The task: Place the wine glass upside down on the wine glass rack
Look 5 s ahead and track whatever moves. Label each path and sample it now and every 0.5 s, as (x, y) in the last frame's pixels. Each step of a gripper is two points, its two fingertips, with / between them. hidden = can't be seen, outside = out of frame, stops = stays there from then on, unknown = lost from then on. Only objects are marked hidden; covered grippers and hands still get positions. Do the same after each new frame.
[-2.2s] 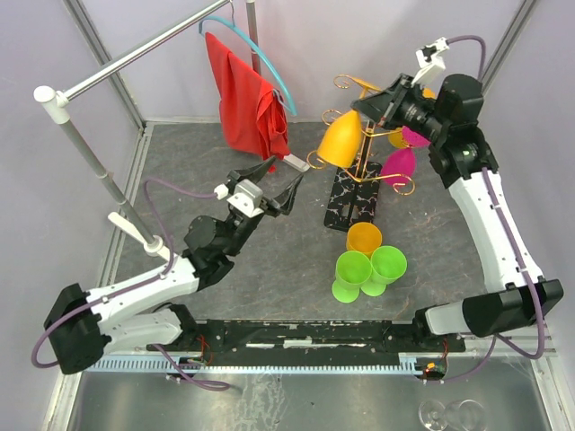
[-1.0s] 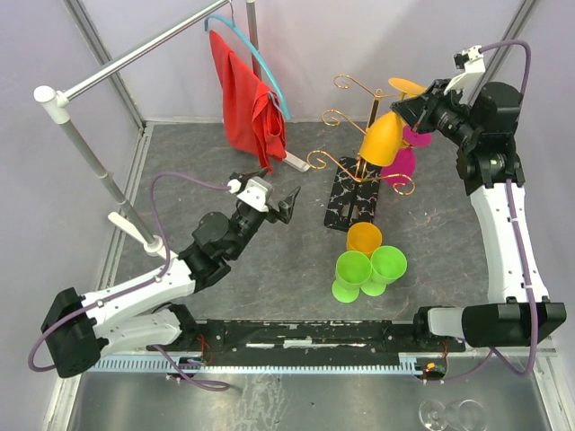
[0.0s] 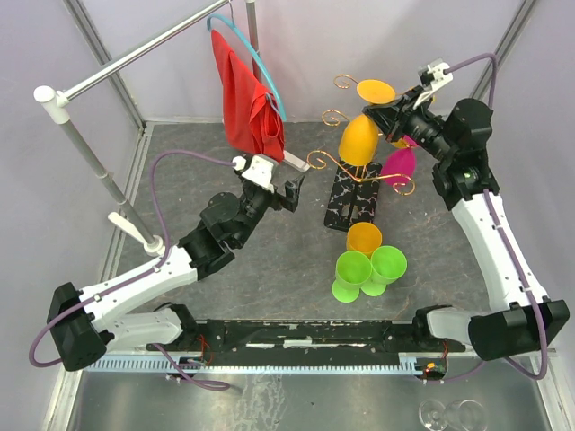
orange wine glass: (363, 127) (344, 157) (329, 192) (335, 214) (330, 212) (329, 205) (329, 197) (327, 189) (317, 185) (318, 181) (323, 177)
robot's left gripper: (270, 159)/(302, 174) (260, 161)/(293, 175) (257, 165)/(291, 178) (256, 168)/(289, 182) (252, 171)/(285, 184) (248, 172)/(281, 184) (245, 172)/(279, 183) (243, 172)/(277, 183) (243, 173)/(276, 184) stops
robot's right gripper: (368, 107)/(368, 107) (352, 124)/(352, 124) (327, 171)/(327, 171) (333, 197)/(333, 197) (327, 197)/(327, 197) (331, 187)/(331, 187) (329, 183)/(329, 183) (327, 176)/(327, 176) (317, 170)/(317, 170) (319, 166)/(319, 166) (325, 163)/(325, 163)

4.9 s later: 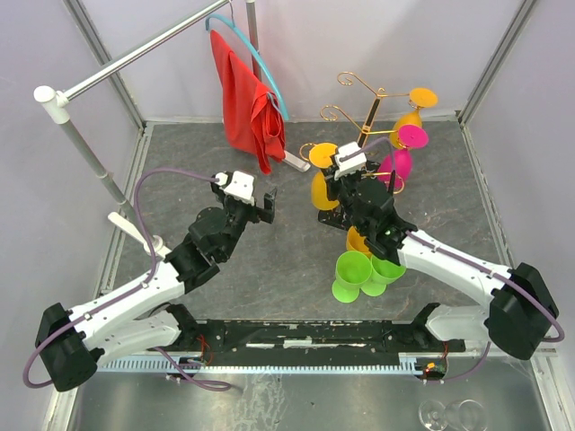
orange wine glass: (324, 178) (320, 175) (315, 172) (310, 171) (310, 169) (311, 168) (308, 168) (303, 169) (299, 170) stops
robot's right gripper: (325, 164)/(325, 164) (318, 163)/(318, 163) (314, 159)/(314, 159) (308, 158)/(308, 158) (311, 156)/(311, 156) (312, 155)/(312, 155) (306, 154)/(307, 154) (302, 157)/(306, 155) (299, 157)/(302, 156) (295, 164)/(298, 162) (305, 172)/(313, 168)

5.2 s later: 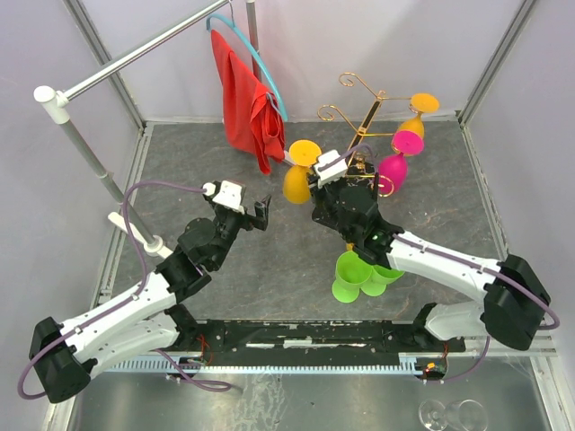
robot's left gripper: (236, 183)/(269, 194) (238, 187)/(270, 198) (257, 190)/(286, 205) (294, 199)/(318, 224) (327, 209)/(346, 240) (343, 197)/(363, 227) (340, 211)/(357, 241) (337, 208)/(357, 238) (341, 200)/(366, 227) (333, 192)/(361, 217) (324, 203)/(351, 227)
robot's right gripper: (308, 173)/(317, 169) (323, 187)/(339, 178) (340, 160)/(363, 152) (387, 122)/(413, 121) (429, 157)/(454, 162) (423, 187)/(447, 191) (422, 199)/(446, 203) (409, 218)/(425, 220) (402, 235)/(418, 235) (394, 250)/(413, 250) (379, 234)/(394, 235)

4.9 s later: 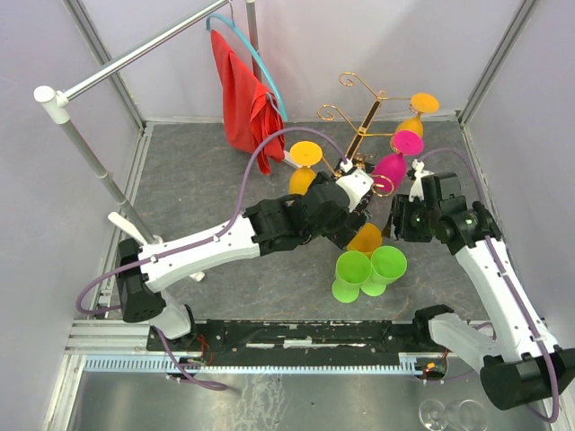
orange wine glass: (363, 243) (364, 240) (379, 236) (402, 218) (442, 172) (417, 131) (380, 115) (358, 110) (344, 112) stops
robot's left gripper: (324, 203)/(351, 227) (317, 201)/(345, 224) (317, 201)/(344, 224) (317, 201)/(346, 223) (323, 179)/(356, 193) (313, 135)/(338, 125) (325, 136)/(338, 119) (324, 120)/(325, 102) (331, 117)/(331, 100) (332, 105)/(332, 92) (336, 101)/(336, 89)
robot's right gripper: (383, 234)/(399, 235) (379, 232)/(381, 232) (400, 231)/(400, 231) (424, 213)/(424, 213) (468, 172)/(468, 172) (469, 131)/(469, 131) (409, 117)/(409, 117) (392, 108)/(392, 108) (376, 111)/(376, 111) (366, 116)/(366, 116) (367, 118)/(367, 118)

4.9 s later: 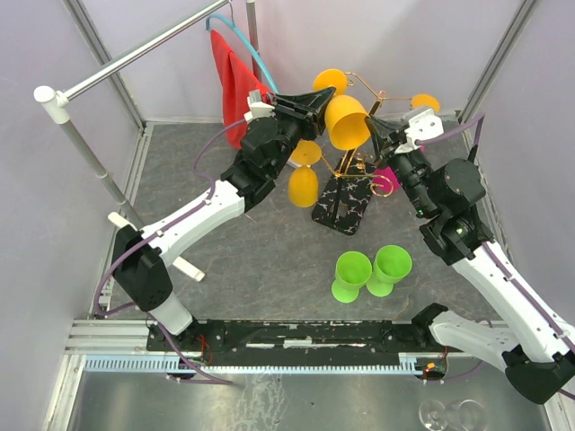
orange wine glass: (343, 112) (342, 116) (337, 126) (305, 137) (283, 184) (295, 215) (317, 210) (338, 206) (351, 200) (359, 198) (367, 198)
robot's left gripper: (336, 100)/(335, 90) (339, 101)/(339, 90) (331, 98)/(330, 96) (292, 102)/(293, 101) (287, 159)/(289, 160) (307, 203)/(309, 205) (327, 197)/(328, 198) (352, 191)/(353, 192) (362, 187)/(364, 189) (371, 184)/(373, 186) (380, 183)/(381, 185)
robot's right gripper: (366, 117)/(366, 117) (368, 122)/(368, 122) (369, 129)/(369, 129) (375, 150)/(392, 142) (383, 146)/(421, 137) (393, 140)/(436, 136) (412, 149)/(457, 148) (415, 158)/(460, 157) (424, 160)/(470, 160) (426, 163)/(472, 162) (429, 164)/(474, 164)

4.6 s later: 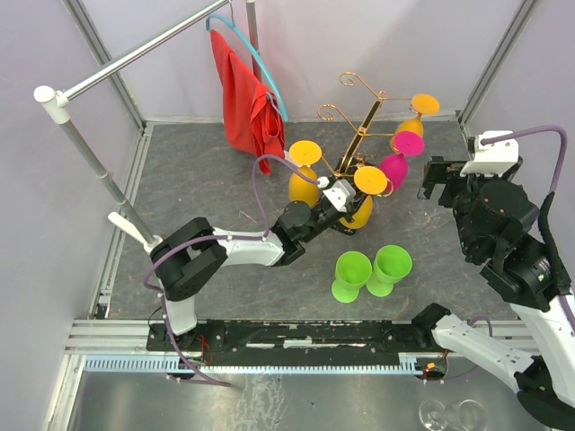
orange wine glass: (305, 175) (305, 175) (305, 175) (303, 175) (303, 174) (303, 174) (303, 174) (303, 174) (311, 180) (324, 190) (337, 200)
orange wine glass: (361, 198) (369, 198) (373, 203) (377, 205) (379, 206) (377, 208) (377, 208) (378, 207) (386, 206) (400, 205) (414, 204)
gold wine glass rack with black base: (354, 162) (354, 162) (354, 162) (355, 162) (355, 163) (355, 163) (355, 163) (355, 163) (358, 164) (363, 167) (369, 169)
orange wine glass: (414, 123) (414, 123) (414, 123) (415, 125) (416, 126) (416, 126) (416, 126) (416, 126) (413, 124) (408, 120) (403, 116)
robot's left gripper: (373, 184)/(374, 186) (383, 185)/(384, 187) (388, 190)/(389, 192) (378, 197)/(380, 201) (352, 190)/(372, 214) (314, 185)/(339, 207) (270, 180)/(301, 200) (266, 184)/(297, 204) stops
robot's right gripper: (427, 163)/(473, 163) (428, 165)/(474, 164) (427, 166)/(473, 166) (424, 166)/(469, 166) (400, 166)/(442, 162) (365, 154)/(402, 149) (341, 150)/(375, 147) (339, 150)/(374, 145) (345, 156)/(378, 150) (369, 163)/(403, 155) (379, 161)/(414, 153)

